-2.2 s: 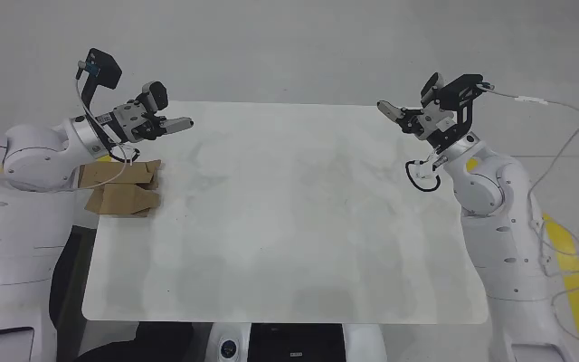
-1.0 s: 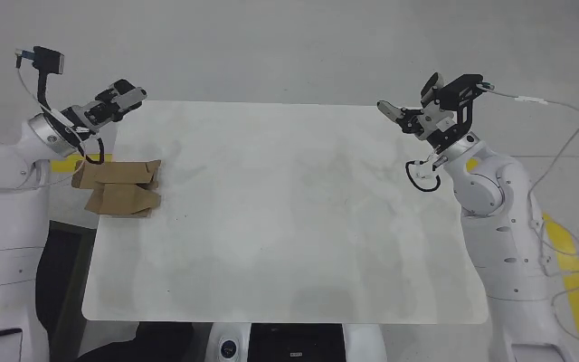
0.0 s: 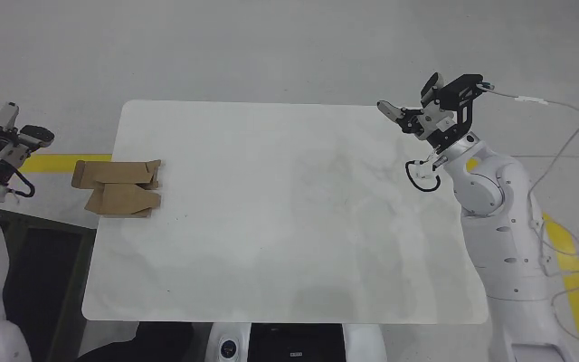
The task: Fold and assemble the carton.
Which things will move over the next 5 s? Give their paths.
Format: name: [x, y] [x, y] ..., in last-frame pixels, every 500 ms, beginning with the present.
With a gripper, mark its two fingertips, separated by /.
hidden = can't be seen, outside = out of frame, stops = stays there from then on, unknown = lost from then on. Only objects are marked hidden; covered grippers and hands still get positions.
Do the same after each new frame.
brown cardboard carton: [119, 187] [119, 187] [119, 187] [120, 184] [112, 166] [111, 135] [156, 122] [206, 153] [238, 180] [246, 189] [254, 191]
robot's left gripper: [44, 130]/[11, 105] [50, 169]/[32, 143] [79, 186]/[76, 160] [86, 181]/[82, 162] [72, 154]/[72, 153] [59, 103]/[59, 102] [121, 77]/[121, 77] [212, 113]/[212, 113] [239, 133]/[239, 133] [249, 140]/[249, 140] [260, 143]/[260, 143]
robot's right gripper: [377, 106]/[424, 77] [377, 106]/[424, 77] [377, 106]/[424, 77] [377, 106]/[424, 77] [377, 106]/[424, 77] [377, 106]/[424, 77] [377, 106]/[424, 77] [377, 106]/[424, 77] [350, 130]/[384, 99] [305, 172]/[314, 140] [277, 191]/[278, 164]

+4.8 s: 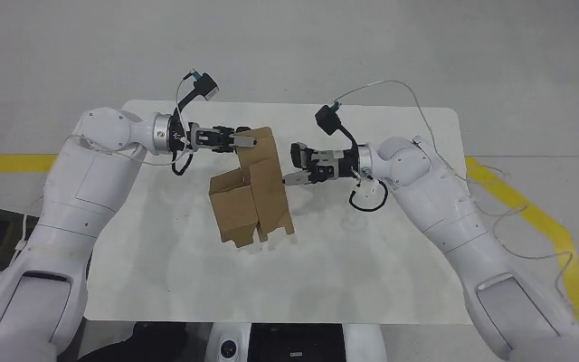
brown cardboard carton: [252, 191] [255, 192] [253, 192] [263, 174] [286, 138] [288, 134] [286, 136] [282, 143] [279, 156] [282, 195] [280, 211]
robot's left gripper: [257, 143]/[257, 143] [261, 142]/[261, 142] [262, 147]/[262, 147] [239, 120]/[234, 117] [239, 139]/[235, 139] [249, 156]/[248, 162] [259, 158]/[259, 159] [253, 153]/[253, 153] [246, 175]/[246, 175] [249, 207]/[249, 207] [249, 219]/[249, 219]
robot's right gripper: [286, 183]/[287, 156] [266, 195]/[266, 176] [258, 188]/[258, 188] [272, 168]/[272, 168] [295, 131]/[295, 130] [296, 128]/[295, 128] [296, 128]/[296, 128] [312, 121]/[308, 120] [332, 142]/[330, 141] [337, 177]/[333, 174] [328, 194]/[324, 189]

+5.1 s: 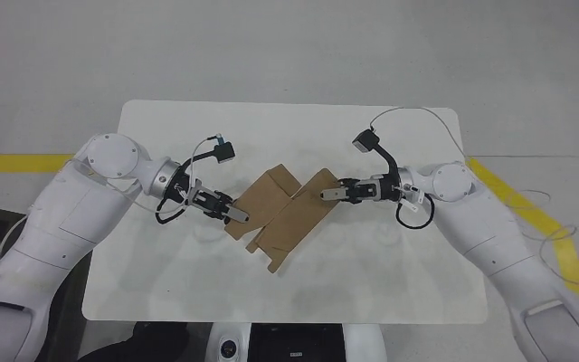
brown cardboard carton: [280, 214] [278, 212] [280, 196] [283, 181] [286, 165] [284, 159] [279, 160] stops
robot's left gripper: [248, 219]/[248, 219] [246, 217]/[246, 217] [244, 211]/[244, 211] [232, 181]/[223, 165] [242, 166]/[229, 140] [239, 164]/[222, 136] [243, 158]/[227, 131] [242, 154]/[229, 125] [243, 154]/[241, 139] [244, 154]/[244, 145] [246, 157]/[247, 151]
robot's right gripper: [324, 196]/[320, 191] [314, 200]/[313, 198] [310, 201]/[310, 200] [319, 177]/[319, 177] [317, 166]/[317, 166] [315, 162]/[315, 162] [307, 163]/[307, 163] stops

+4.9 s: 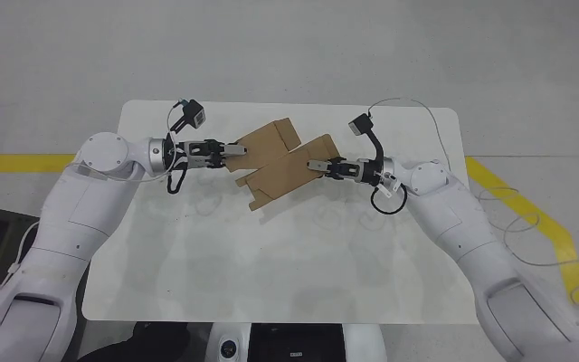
brown cardboard carton: [279, 162] [279, 159] [276, 168] [271, 185] [267, 199] [267, 202] [267, 202] [270, 201] [274, 200] [277, 197] [279, 193]
robot's left gripper: [245, 156]/[246, 149] [248, 156]/[248, 156] [247, 154]/[247, 154] [249, 180]/[249, 180] [248, 192]/[248, 192] [248, 195]/[248, 196] [249, 194]/[249, 195] [248, 195]/[248, 195] [248, 197]/[248, 197] [249, 198]/[249, 198] [243, 195]/[237, 194]
robot's right gripper: [307, 164]/[307, 164] [306, 164]/[306, 164] [336, 147]/[335, 143] [312, 176]/[304, 159] [292, 182]/[291, 181] [288, 184]/[287, 183] [279, 190]/[279, 189] [276, 188]/[275, 188] [274, 193]/[273, 193] [270, 195]/[270, 195] [273, 188]/[273, 188]

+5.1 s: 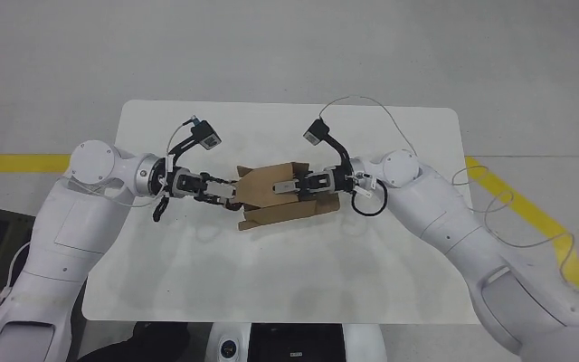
brown cardboard carton: [280, 193] [273, 195] [266, 196] [269, 192] [274, 194] [267, 212] [268, 208] [274, 192] [273, 167] [269, 153] [261, 148]
robot's left gripper: [245, 197]/[233, 192] [248, 199]/[227, 185] [250, 201]/[235, 193] [249, 198]/[230, 190] [242, 189]/[228, 180] [241, 183]/[229, 173] [244, 187]/[231, 177] [238, 173]/[226, 162] [242, 180]/[231, 170] stops
robot's right gripper: [273, 189]/[273, 189] [264, 191]/[264, 191] [256, 194]/[256, 194] [260, 189]/[260, 189] [267, 191]/[267, 191] [261, 210]/[261, 210] [254, 217]/[253, 217] [265, 194]/[265, 194] [268, 165]/[268, 165] [264, 150]/[264, 150] [256, 142]/[256, 142]

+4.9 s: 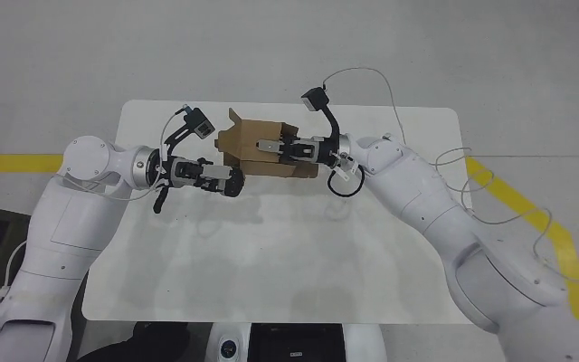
brown cardboard carton: [262, 148] [255, 148] [253, 148] [264, 150] [275, 152] [283, 157] [288, 166] [292, 175] [289, 182] [280, 186] [276, 185]
robot's left gripper: [243, 184]/[230, 172] [244, 185]/[232, 174] [244, 186]/[234, 175] [243, 183]/[234, 171] [241, 181]/[229, 169] [223, 163]/[217, 151] [223, 158]/[238, 166] [236, 165]/[255, 184] stops
robot's right gripper: [257, 144]/[257, 144] [249, 145]/[249, 145] [247, 146]/[247, 146] [242, 156]/[242, 156] [256, 148]/[256, 148] [290, 159]/[289, 159] [303, 179]/[302, 179] [297, 179]/[297, 178] [285, 185]/[285, 185] [277, 192]/[277, 191] [273, 193]/[273, 193]

